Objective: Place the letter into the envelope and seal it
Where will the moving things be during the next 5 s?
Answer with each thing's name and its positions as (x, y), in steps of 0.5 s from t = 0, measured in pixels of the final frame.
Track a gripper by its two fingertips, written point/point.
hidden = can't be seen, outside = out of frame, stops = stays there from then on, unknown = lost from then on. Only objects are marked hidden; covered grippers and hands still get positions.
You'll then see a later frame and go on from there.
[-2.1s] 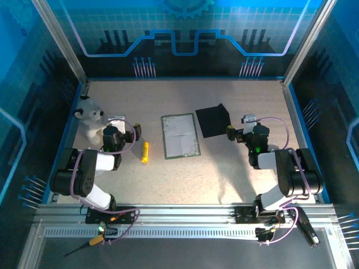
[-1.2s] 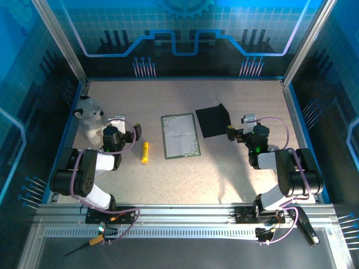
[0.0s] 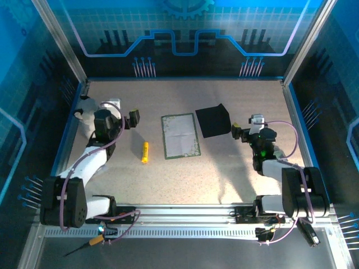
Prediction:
robot's left gripper: (115, 110)/(135, 110) (119, 105)/(138, 103) (139, 103)/(154, 99) (157, 113)/(171, 109) (160, 118)/(174, 114) (159, 117)/(174, 113) (161, 120)/(176, 118) (159, 120)/(175, 118) (159, 120)/(174, 117) (163, 118)/(177, 113) (170, 117)/(181, 112)
robot's right gripper: (236, 123)/(255, 121) (238, 109)/(258, 109) (202, 118)/(221, 119) (188, 144)/(205, 149) (181, 148)/(197, 153) (178, 144)/(194, 150) stops

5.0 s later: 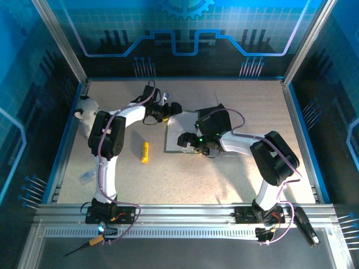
white letter with green floral border: (183, 132) (183, 132) (184, 130) (185, 129) (180, 122) (175, 115) (172, 101) (169, 87) (164, 86) (167, 88) (168, 87)
robot's left gripper: (170, 117)/(181, 112) (171, 115)/(181, 111) (174, 115)/(179, 113) (175, 114)/(176, 114) (172, 107)/(172, 107) (168, 97)/(168, 97) (164, 88)/(165, 88) (157, 73)/(157, 73) (151, 74)/(151, 73) (152, 77)/(152, 77) (148, 82)/(148, 81)
robot's right gripper: (180, 144)/(195, 149) (180, 144)/(196, 149) (180, 144)/(196, 149) (181, 145)/(197, 150) (187, 133)/(203, 137) (200, 129)/(214, 132) (201, 133)/(214, 137) (184, 139)/(197, 144) (172, 134)/(184, 140) (167, 122)/(177, 129) (173, 124)/(183, 130)

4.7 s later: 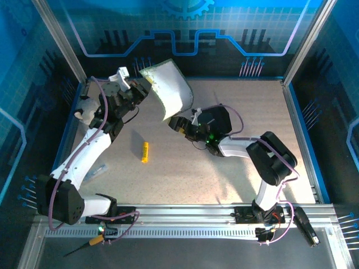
white letter with green floral border: (171, 89) (164, 85) (158, 81) (161, 88) (165, 95) (168, 101) (169, 116) (177, 133) (178, 139) (179, 137) (179, 135)
robot's left gripper: (151, 80)/(151, 80) (146, 74)/(146, 74) (146, 69)/(146, 69) (148, 73)/(148, 73) (149, 86)/(149, 85) (149, 87)/(149, 87) (156, 101)/(157, 101) (163, 117)/(164, 117) (166, 122)/(166, 122) (170, 120)/(170, 121) (173, 119)/(173, 119)
robot's right gripper: (169, 122)/(179, 129) (174, 129)/(185, 136) (164, 130)/(176, 137) (158, 127)/(169, 135) (167, 121)/(177, 129) (175, 127)/(187, 134) (185, 137)/(201, 141) (200, 128)/(218, 128) (193, 110)/(206, 100) (186, 114)/(193, 100) (185, 116)/(186, 104)

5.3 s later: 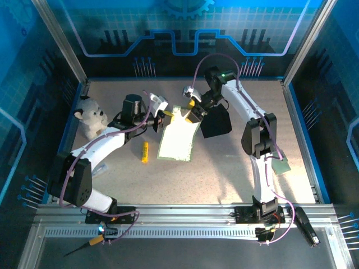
white letter with green floral border: (179, 134) (179, 133) (183, 130) (186, 127) (187, 121) (187, 114) (188, 108) (187, 102) stops
robot's left gripper: (174, 116)/(174, 117) (174, 116)/(174, 116) (174, 114)/(175, 115) (157, 102)/(171, 111) (137, 106)/(151, 103) (151, 118)/(158, 114) (163, 118)/(164, 114) (168, 116)/(169, 114) (170, 113)/(170, 111) stops
robot's right gripper: (186, 121)/(187, 111) (189, 117)/(190, 114) (191, 116)/(191, 116) (194, 116)/(194, 116) (198, 111)/(198, 111) (200, 106)/(200, 106) (197, 100)/(198, 100) (195, 92)/(195, 92) (193, 95)/(193, 95) (192, 93)/(192, 94) (191, 96)/(191, 97)

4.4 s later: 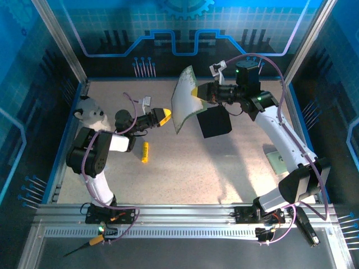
white letter with green floral border: (187, 101) (188, 103) (189, 105) (189, 108) (186, 114) (183, 117) (186, 116) (187, 117) (184, 117) (181, 119) (182, 120)
robot's left gripper: (170, 115)/(171, 112) (172, 113)/(172, 110) (171, 111)/(171, 108) (170, 111)/(170, 109) (169, 117)/(172, 117) (169, 122)/(172, 121) (168, 122)/(170, 122) (167, 123)/(167, 123) (167, 123)/(167, 123) (169, 119)/(169, 118) (170, 116)/(173, 115)
robot's right gripper: (192, 94)/(193, 94) (191, 96)/(191, 96) (201, 101)/(201, 101) (206, 105)/(207, 105) (207, 107)/(208, 107) (204, 109)/(204, 109) (208, 109)/(208, 109) (208, 110)/(208, 110) (202, 112)/(202, 112) (192, 117)/(192, 117) (189, 119)/(189, 119)

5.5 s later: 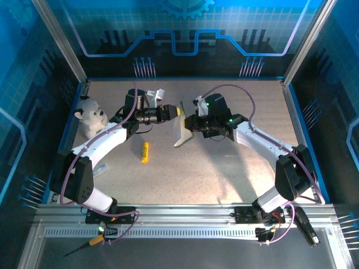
white letter with green floral border: (183, 124) (180, 126) (180, 126) (175, 123) (176, 110) (184, 99) (179, 101) (175, 106) (171, 113) (178, 116) (183, 114)
robot's left gripper: (176, 114)/(180, 112) (177, 115)/(182, 114) (175, 117)/(181, 116) (165, 110)/(179, 107) (135, 118)/(152, 114) (133, 133)/(149, 125) (150, 128)/(163, 120) (160, 118)/(170, 111) (163, 116)/(171, 111) (161, 121)/(170, 117) (166, 123)/(175, 119)
robot's right gripper: (184, 124)/(184, 124) (181, 124)/(182, 124) (181, 123)/(182, 124) (182, 124)/(183, 124) (188, 100)/(188, 100) (191, 94)/(191, 94) (188, 91)/(189, 91) (189, 100)/(189, 100) (190, 109)/(191, 109) (198, 108)/(199, 108) (192, 109)/(192, 109)

